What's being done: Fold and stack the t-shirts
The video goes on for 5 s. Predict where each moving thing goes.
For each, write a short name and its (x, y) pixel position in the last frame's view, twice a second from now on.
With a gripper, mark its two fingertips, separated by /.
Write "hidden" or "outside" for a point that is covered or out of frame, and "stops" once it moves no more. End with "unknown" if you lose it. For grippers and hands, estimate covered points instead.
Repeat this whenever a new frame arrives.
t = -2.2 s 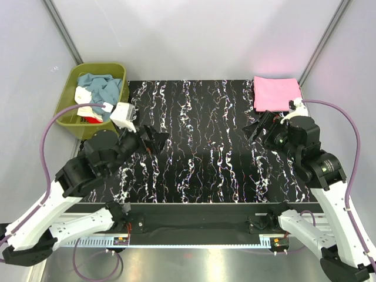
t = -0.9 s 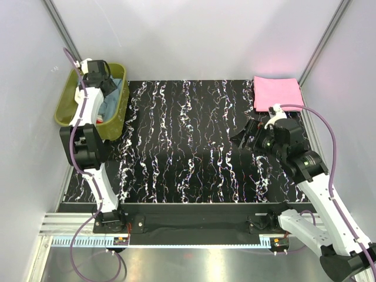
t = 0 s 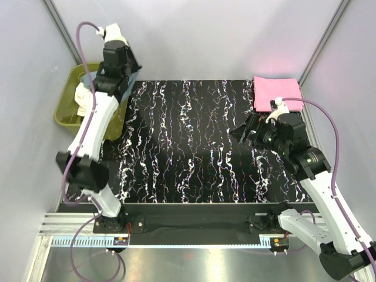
blue-grey t-shirt: (112, 85) (159, 104) (180, 152) (185, 163) (185, 163) (185, 159) (182, 152) (183, 162) (185, 163) (187, 162) (188, 162)
robot's left gripper: (133, 58)/(133, 58) (152, 47)/(152, 47) (175, 142)/(187, 141) (151, 172)/(162, 168) (156, 180)/(167, 177) (158, 150)/(158, 150) (123, 107)/(123, 107) (126, 113)/(126, 113) (152, 100)/(152, 100) (144, 102)/(158, 100) (156, 138)/(172, 137)
robot's right gripper: (231, 132)/(248, 136) (232, 129)/(249, 133) (225, 146)/(239, 150) (200, 176)/(212, 177) (196, 179)/(205, 180) (210, 156)/(210, 156) (262, 115)/(262, 115) (259, 134)/(259, 134) (252, 140)/(252, 140) (244, 135)/(244, 135) (244, 121)/(252, 123)

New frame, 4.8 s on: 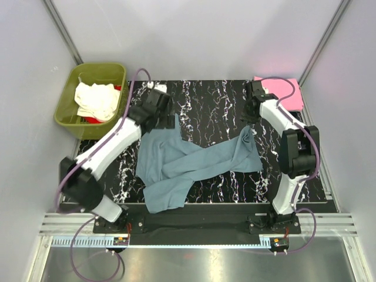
blue-grey t-shirt: (188, 162) (188, 159) (188, 148) stops
robot's left gripper: (153, 123)/(170, 123) (158, 149)/(173, 148) (160, 128)/(174, 125) (154, 117)/(169, 114) (144, 127)/(160, 123) (149, 137)/(164, 134) (149, 137)/(164, 135) (139, 156)/(150, 147) (135, 192)/(140, 182) (139, 192)/(142, 183) (139, 192)/(141, 185)
robot's right gripper: (243, 121)/(247, 122) (250, 128)/(257, 129) (244, 138)/(252, 139) (248, 141)/(252, 142) (245, 142)/(254, 143) (242, 146)/(250, 144) (247, 147)/(251, 146) (247, 135)/(247, 135) (241, 133)/(241, 133) (242, 129)/(242, 129) (242, 129)/(242, 129)

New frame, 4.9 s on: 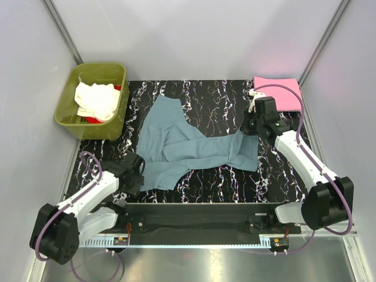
blue-grey t-shirt: (188, 146) (188, 146) (193, 142) (195, 124) (201, 138) (202, 154) (171, 119) (187, 165) (191, 178) (195, 168) (196, 164)
robot's left gripper: (138, 192)/(141, 185) (142, 189)/(142, 188) (130, 141)/(130, 141) (49, 74)/(49, 74) (32, 69)/(32, 69) (105, 42)/(105, 42) (20, 77)/(20, 77) outside (96, 34)/(96, 34) (147, 87)/(147, 87) (142, 93)/(142, 93)
robot's right gripper: (242, 129)/(242, 129) (242, 128)/(242, 128) (255, 100)/(255, 100) (331, 74)/(331, 74) (369, 106)/(369, 106) (305, 73)/(305, 73) (334, 94)/(334, 94) outside (309, 71)/(309, 71) (259, 105)/(259, 105) (263, 100)/(263, 100)

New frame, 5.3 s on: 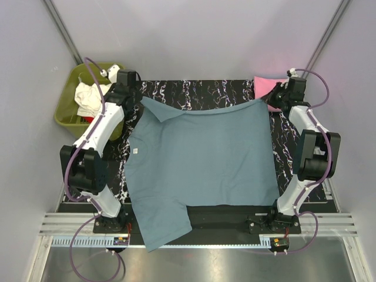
blue-grey t-shirt: (196, 164) (196, 168) (196, 170) (196, 172) (196, 173) (196, 174) (196, 174) (196, 174) (196, 171) (196, 168) (196, 166)
robot's left gripper: (137, 96)/(137, 96) (129, 106)/(129, 106) (135, 129)/(135, 129) (136, 144)/(136, 144) (126, 141)/(126, 141) (130, 162)/(130, 162) (131, 163)/(131, 163) (129, 163)/(129, 163) (130, 165)/(130, 165) (130, 104)/(130, 104) (133, 101)/(133, 101)
robot's right gripper: (263, 99)/(263, 99) (264, 111)/(264, 111) (263, 120)/(263, 120) (264, 131)/(264, 131) (265, 134)/(265, 134) (264, 142)/(264, 142) (264, 143)/(264, 143) (266, 149)/(266, 149) (267, 141)/(267, 141) (262, 98)/(262, 98) (261, 103)/(261, 103)

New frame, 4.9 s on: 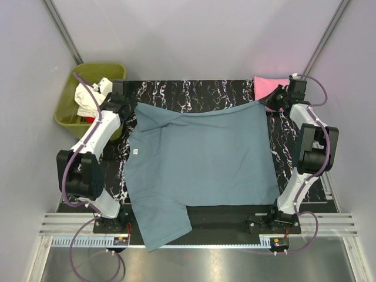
blue-grey t-shirt: (196, 166) (195, 166) (195, 171) (196, 172) (196, 172) (196, 173) (196, 173) (196, 173) (196, 173) (198, 173) (201, 173)
robot's left gripper: (132, 103)/(132, 103) (129, 104)/(129, 104) (130, 135)/(130, 135) (131, 153)/(131, 153) (134, 156)/(134, 156) (127, 158)/(127, 158) (130, 168)/(134, 165) (139, 143)/(146, 138) (152, 137)/(159, 133) (153, 139)/(159, 133) (161, 130)/(167, 125)
robot's right gripper: (261, 101)/(261, 101) (266, 112)/(266, 112) (267, 127)/(267, 127) (266, 138)/(266, 138) (267, 139)/(267, 139) (267, 140)/(267, 140) (266, 139)/(269, 142) (267, 135)/(270, 138) (259, 134)/(261, 136) (265, 136)/(267, 139) (273, 132)/(278, 139)

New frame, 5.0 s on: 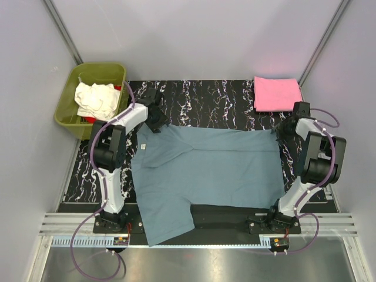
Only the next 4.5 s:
robot's left gripper: (161, 131)/(167, 126) (166, 123)/(173, 118) (165, 127)/(172, 123) (161, 127)/(167, 123) (164, 123)/(170, 118) (146, 117)/(157, 113) (144, 161)/(156, 158) (146, 161)/(158, 159) (153, 160)/(153, 160) (143, 161)/(153, 158)
robot's right gripper: (273, 134)/(277, 140) (274, 129)/(280, 134) (275, 134)/(275, 135) (280, 138)/(280, 138) (280, 131)/(281, 133) (255, 116)/(262, 121) (227, 120)/(235, 122) (207, 138)/(214, 139) (196, 143)/(204, 143) (187, 148)/(195, 146)

